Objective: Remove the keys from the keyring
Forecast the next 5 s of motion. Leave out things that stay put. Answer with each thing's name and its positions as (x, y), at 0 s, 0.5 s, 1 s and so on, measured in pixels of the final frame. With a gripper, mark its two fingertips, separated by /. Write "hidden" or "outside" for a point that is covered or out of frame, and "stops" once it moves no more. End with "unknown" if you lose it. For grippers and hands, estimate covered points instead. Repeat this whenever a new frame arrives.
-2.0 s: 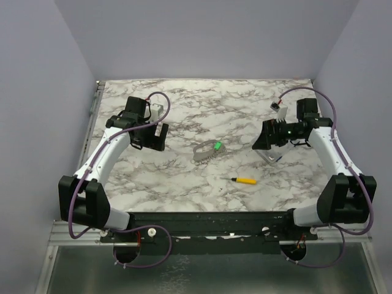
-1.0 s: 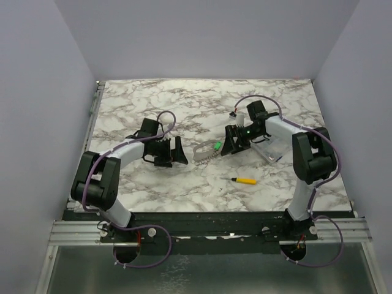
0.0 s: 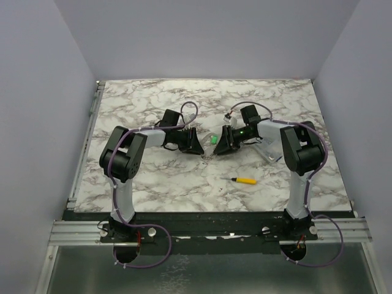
metal keyring plate with small rings: (208, 147) (208, 146) (208, 146) (208, 146) (210, 144) (208, 142) (207, 137) (205, 137) (206, 135) (198, 128) (188, 133)
key with green tag: (214, 140) (213, 138) (213, 138) (213, 138) hidden (211, 134) (207, 130) (204, 132) (206, 131) (208, 130) (201, 140)
robot's left gripper: (199, 153)/(203, 152) (198, 156)/(202, 155) (192, 158)/(199, 157) (185, 154)/(194, 154) (179, 151)/(189, 150) (182, 133)/(194, 137) (190, 146)/(199, 143) (195, 145)/(198, 143) (198, 135)/(198, 135) (194, 122)/(194, 122) (177, 133)/(177, 134)
robot's right gripper: (214, 152)/(217, 154) (215, 148)/(215, 148) (217, 145)/(225, 145) (213, 150)/(221, 145) (217, 147)/(217, 147) (215, 137)/(216, 137) (211, 138)/(211, 138) (209, 139)/(209, 139) (215, 132)/(215, 132) (221, 156)/(228, 135) (216, 155)/(226, 136)

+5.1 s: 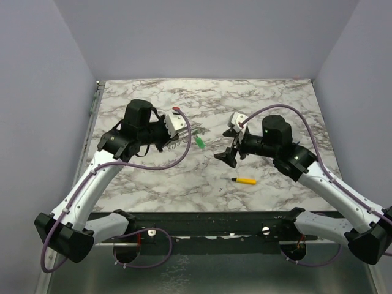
metal keyring plate with small rings: (186, 135) (195, 136) (203, 137) (211, 124) (213, 105) (212, 105) (212, 105) (212, 105) (212, 106) (212, 106) (213, 111)
key with green tag: (200, 142) (203, 148) (207, 154) (214, 145) (219, 126) (217, 125) (214, 126) (214, 127) (213, 127) (213, 127) hidden
robot's left gripper: (179, 137)/(179, 137) (194, 150)/(194, 151) (197, 139)/(199, 146) (178, 101)/(196, 114) (203, 130)/(210, 143) (211, 127)/(217, 138) (208, 121)/(217, 132) (211, 122)/(219, 131) (211, 119)/(221, 129) (214, 121)/(220, 127) (211, 123)/(216, 127)
robot's right gripper: (214, 155)/(222, 135) (206, 156)/(209, 142) (208, 152)/(208, 152) (219, 120)/(219, 120) (216, 109)/(216, 109) stops

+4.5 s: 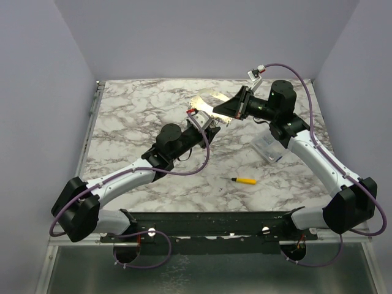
metal keyring plate with small rings: (212, 106) (213, 111) (215, 116) (214, 126) (207, 138) (203, 149) (210, 140) (214, 130) (216, 130) (218, 130) (221, 129)
robot's left gripper: (214, 121)/(220, 127) (212, 123)/(216, 127) (210, 129)/(214, 135) (211, 134)/(214, 140) (203, 138)/(205, 145) (204, 129)/(203, 137) (208, 119)/(206, 126) (217, 109)/(216, 117) (217, 122)/(217, 130) (215, 125)/(217, 131) (218, 127)/(222, 132)
robot's right gripper: (214, 109)/(214, 109) (216, 108)/(216, 108) (215, 116)/(216, 117) (218, 121)/(223, 123) (228, 129)/(234, 127) (229, 137)/(234, 129) (230, 137)/(232, 128) (230, 126)/(232, 119) (230, 131)/(232, 126) (227, 137)/(232, 126) (225, 138)/(234, 125)

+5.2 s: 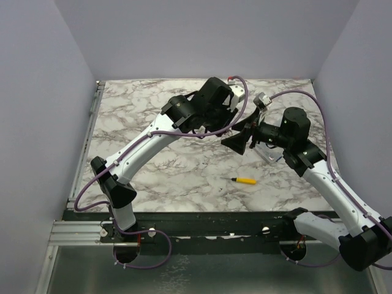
metal keyring plate with small rings: (221, 125) (222, 124) (221, 126) (220, 123) (226, 93) (233, 80) (230, 80) (229, 81) (227, 82) (226, 82) (226, 87)
key with green tag: hidden hidden hidden hidden (228, 107) (233, 96) (226, 99) (227, 100) (227, 102) (226, 101) (222, 103)
robot's left gripper: (220, 125)/(226, 130) (225, 125)/(229, 128) (226, 128)/(230, 132) (223, 128)/(227, 133) (221, 116)/(229, 129) (211, 93)/(224, 111) (219, 90)/(232, 108) (226, 94)/(236, 109) (230, 98)/(235, 107) (232, 98)/(235, 103) (230, 101)/(230, 102)
robot's right gripper: (222, 141)/(231, 127) (228, 132)/(234, 125) (230, 133)/(232, 128) (230, 128)/(230, 128) (239, 99)/(239, 99) (243, 84)/(243, 84) (238, 86)/(238, 86) (237, 86)/(237, 86) stops

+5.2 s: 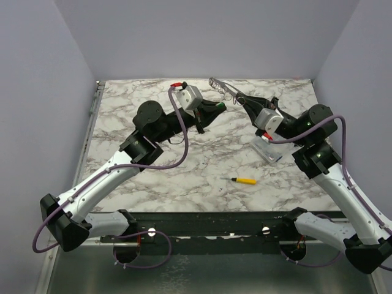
metal keyring plate with small rings: (227, 90) (224, 115) (223, 131) (224, 135) (222, 139) (220, 144) (216, 148) (218, 149) (216, 148) (218, 140) (220, 138)
key with green tag: (219, 105) (219, 111) hidden hidden hidden hidden hidden hidden hidden (218, 129) hidden
robot's left gripper: (225, 104)/(225, 105) (221, 111)/(222, 112) (221, 117)/(221, 118) (218, 120)/(218, 121) (219, 125)/(219, 126) (221, 129)/(221, 130) (219, 133)/(219, 134) (221, 132)/(221, 133) (222, 132)/(222, 133) (222, 126)/(222, 127) (221, 123)/(221, 124)
robot's right gripper: (237, 94)/(237, 94) (234, 121)/(234, 121) (231, 144)/(234, 134) (232, 153)/(239, 134) (234, 131)/(240, 120) (228, 138)/(230, 130) (225, 144)/(226, 134) (222, 143)/(223, 137) (221, 138)/(222, 138) (226, 130)/(226, 130) (225, 126)/(225, 126)

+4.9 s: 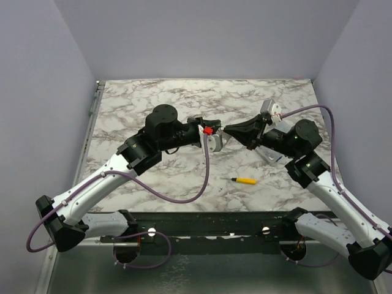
metal keyring plate with small rings: (220, 138) (222, 139) (221, 141) (224, 142) (219, 144) (226, 142) (215, 156) (212, 160) (207, 153) (209, 144) (218, 151)
robot's left gripper: (221, 123)/(221, 124) (220, 129)/(221, 130) (220, 126)/(220, 127) (222, 126)/(222, 127) (224, 129)/(224, 130) (221, 126)/(221, 127) (212, 144)/(212, 145) (209, 153)/(209, 153) (211, 145)/(212, 146) (220, 142)/(221, 143) (224, 146)/(224, 147)
robot's right gripper: (225, 126)/(225, 126) (226, 124)/(226, 124) (225, 131)/(225, 131) (227, 135)/(227, 135) (224, 137)/(227, 128) (230, 134)/(239, 119) (229, 146)/(236, 135) (225, 153)/(229, 143) (226, 153)/(227, 150) (224, 147)/(224, 144) (223, 147)/(224, 141)

